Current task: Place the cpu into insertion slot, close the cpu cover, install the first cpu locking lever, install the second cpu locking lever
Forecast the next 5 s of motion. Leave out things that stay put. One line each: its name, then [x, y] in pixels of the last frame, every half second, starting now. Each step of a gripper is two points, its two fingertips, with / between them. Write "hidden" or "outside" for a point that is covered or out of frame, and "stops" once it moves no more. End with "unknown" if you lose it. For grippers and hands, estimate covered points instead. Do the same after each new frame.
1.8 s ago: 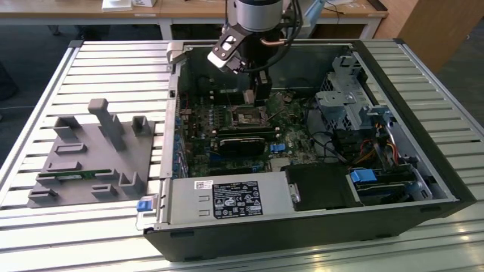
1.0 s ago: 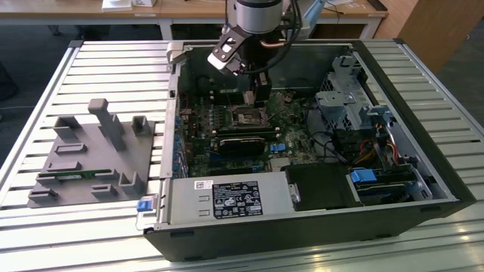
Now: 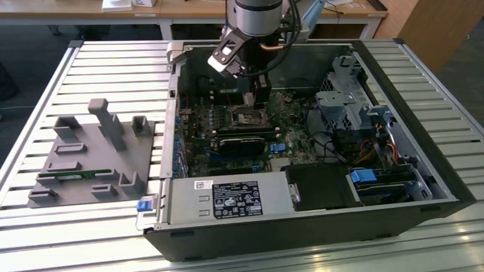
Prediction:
gripper: [257, 112]/[254, 99] [257, 113]/[254, 99] [257, 113]/[254, 99] [257, 113]/[254, 99] [256, 113]/[253, 100] [255, 114]/[252, 101] [254, 116]/[251, 102] [253, 118]/[250, 105] stops

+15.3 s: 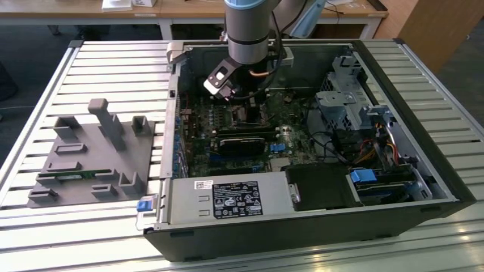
gripper: [250, 127]/[247, 112] [250, 127]/[247, 112] [250, 128]/[247, 112] [250, 128]/[247, 112] [250, 128]/[247, 113] [250, 128]/[247, 113] [250, 127]/[247, 111] [250, 126]/[247, 110] [250, 123]/[248, 112] [249, 120]/[248, 114] [249, 117]/[249, 117]

